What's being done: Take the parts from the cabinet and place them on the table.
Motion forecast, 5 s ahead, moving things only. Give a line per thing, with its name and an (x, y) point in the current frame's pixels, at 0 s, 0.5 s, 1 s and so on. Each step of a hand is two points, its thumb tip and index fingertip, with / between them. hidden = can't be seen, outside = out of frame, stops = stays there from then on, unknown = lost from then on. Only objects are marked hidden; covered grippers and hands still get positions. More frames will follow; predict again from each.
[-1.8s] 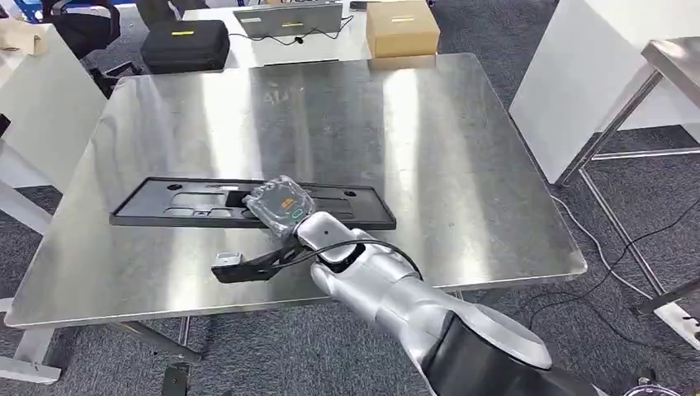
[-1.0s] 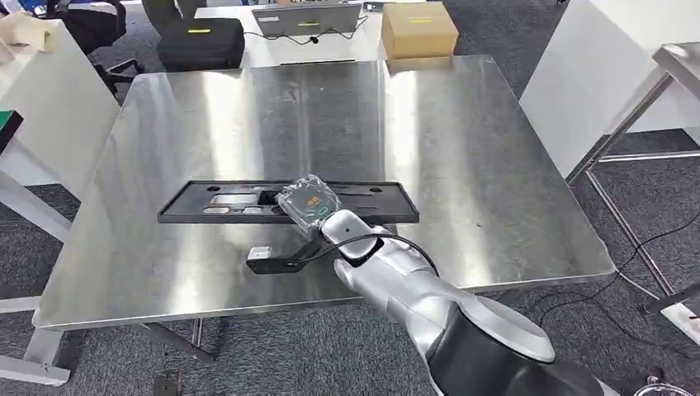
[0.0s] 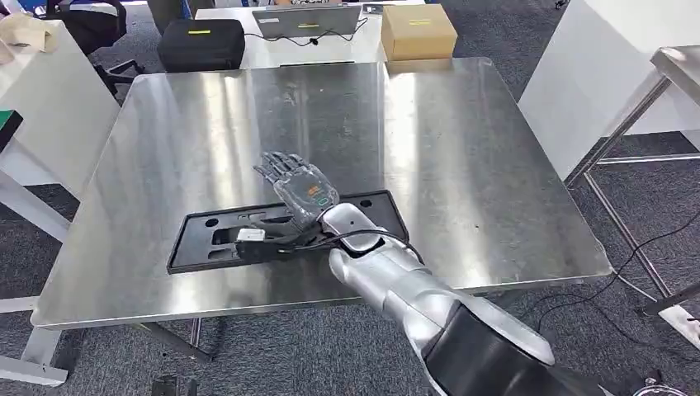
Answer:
long black plastic panel: (287, 231) (287, 231) (287, 231) (290, 231) (287, 226) (289, 209) (289, 190) (296, 168) (310, 145) (322, 123) (327, 104)
five-fingered robot hand: (250, 220)/(255, 167) (253, 170)/(255, 115) (357, 148)/(315, 96) (392, 168)/(339, 119) (411, 184)/(355, 139) (408, 191)/(358, 150) (406, 198)/(360, 158) (405, 208)/(361, 168) (415, 231)/(387, 193) (471, 291)/(467, 263) outside
human hand on the left: outside outside outside outside outside outside outside outside outside (607, 279)/(603, 278) (599, 263)/(594, 260)

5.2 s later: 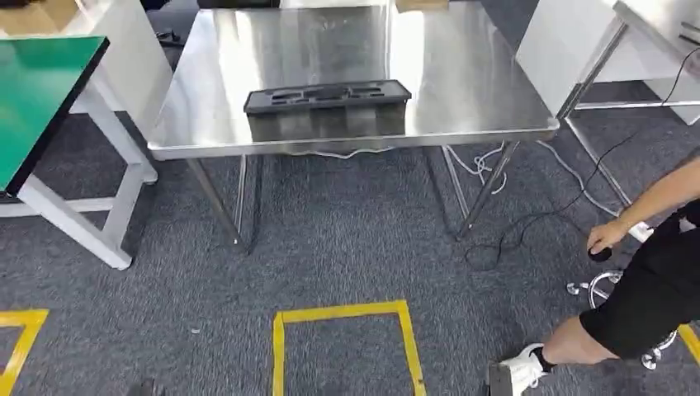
long black plastic panel: (327, 96) (322, 80) (318, 63) (316, 48) (313, 45) (313, 42) (316, 38) (318, 35) (288, 37) (209, 47) (132, 62)
human hand on the left: (594, 252)/(588, 248) (580, 229)/(574, 226) (566, 206)/(560, 203) (556, 191)/(551, 188) (550, 182)/(544, 179) (548, 178)/(542, 176) (549, 178)/(544, 175) (550, 177)/(546, 175) (523, 166)/(519, 163) (461, 144)/(457, 141) (402, 132)/(397, 128)
human hand on the right: outside outside outside outside outside outside outside outside outside (626, 173)/(627, 188) (547, 139)/(550, 153)

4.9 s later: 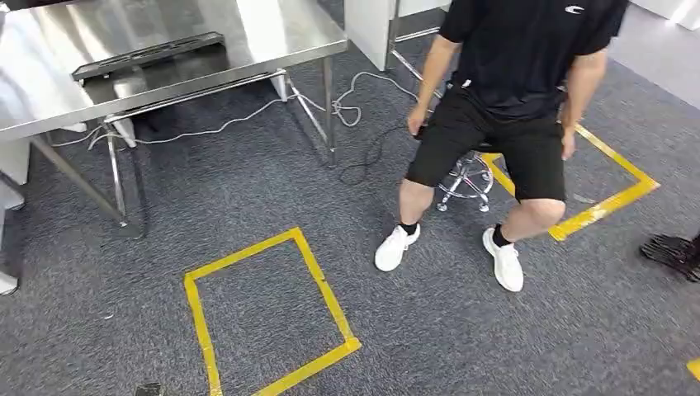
long black plastic panel: (150, 58) (60, 80) (15, 86) hidden hidden hidden hidden hidden hidden hidden hidden
human hand on the left: (415, 133)/(410, 130) (351, 126)/(345, 121) (304, 123)/(297, 118) (243, 137)/(236, 134) (182, 151)/(174, 149) (121, 165)/(113, 165) (60, 196)/(49, 196) outside outside outside outside
human hand on the right: (562, 144)/(564, 159) (487, 116)/(491, 130) (429, 98)/(434, 112) (365, 97)/(372, 109) (300, 95)/(310, 106) (236, 93)/(248, 103) (177, 103)/(191, 113) (95, 132)/(112, 141) (39, 156)/(58, 165) outside outside

